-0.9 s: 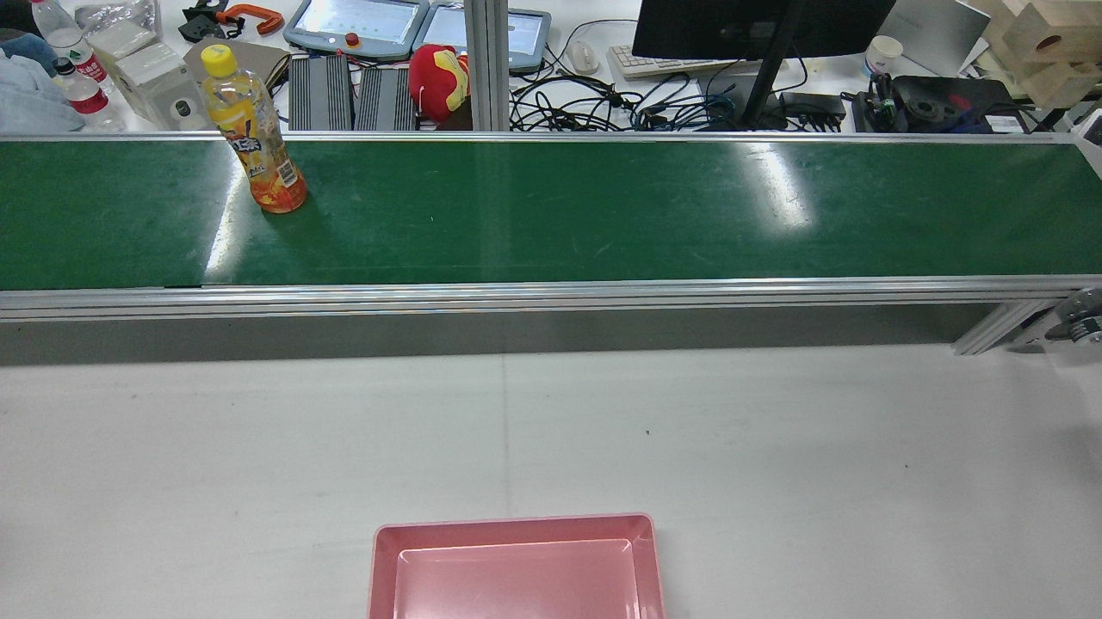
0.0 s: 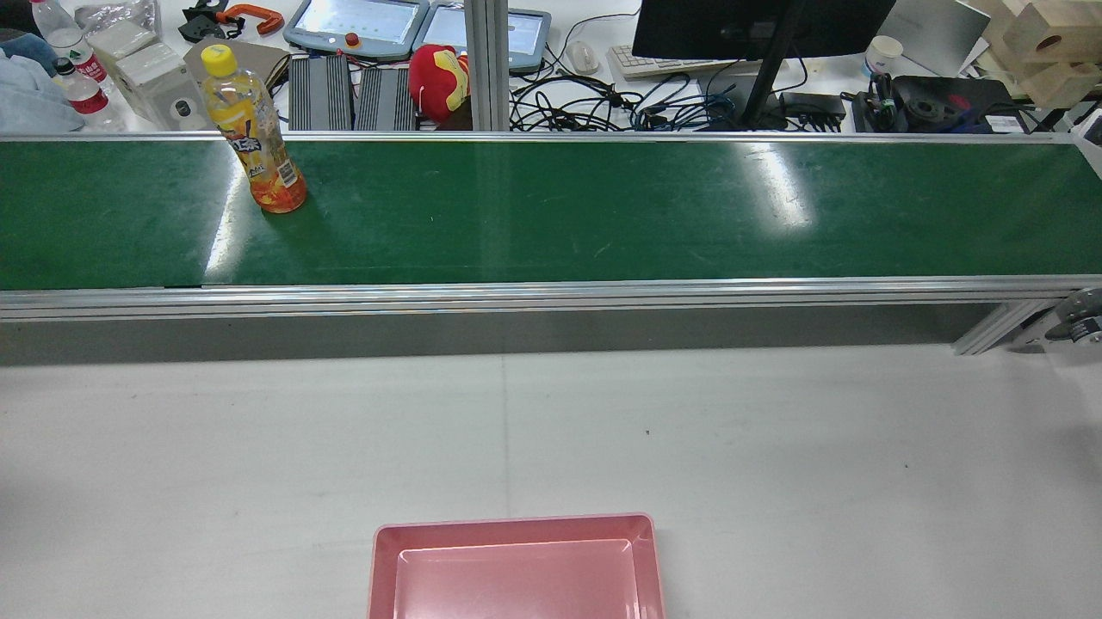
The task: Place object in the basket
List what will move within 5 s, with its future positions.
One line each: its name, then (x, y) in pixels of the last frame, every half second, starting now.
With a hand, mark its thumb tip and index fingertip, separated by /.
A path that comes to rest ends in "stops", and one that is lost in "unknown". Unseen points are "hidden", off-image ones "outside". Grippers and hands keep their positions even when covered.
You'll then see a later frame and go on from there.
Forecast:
tea bottle with yellow cap: (255, 132) (255, 132) (255, 132) (255, 132) (255, 132) (259, 131) (270, 128) (278, 123) (290, 126) (380, 227) (460, 387)
black and white robot hand: outside outside (86, 206)/(92, 43) (133, 194)/(141, 38) (180, 182)/(191, 33) (228, 167)/(239, 39) (278, 150)/(282, 66) (319, 132)/(317, 92) (329, 137)/(332, 109) (415, 245)/(426, 218) (493, 418)/(512, 378)

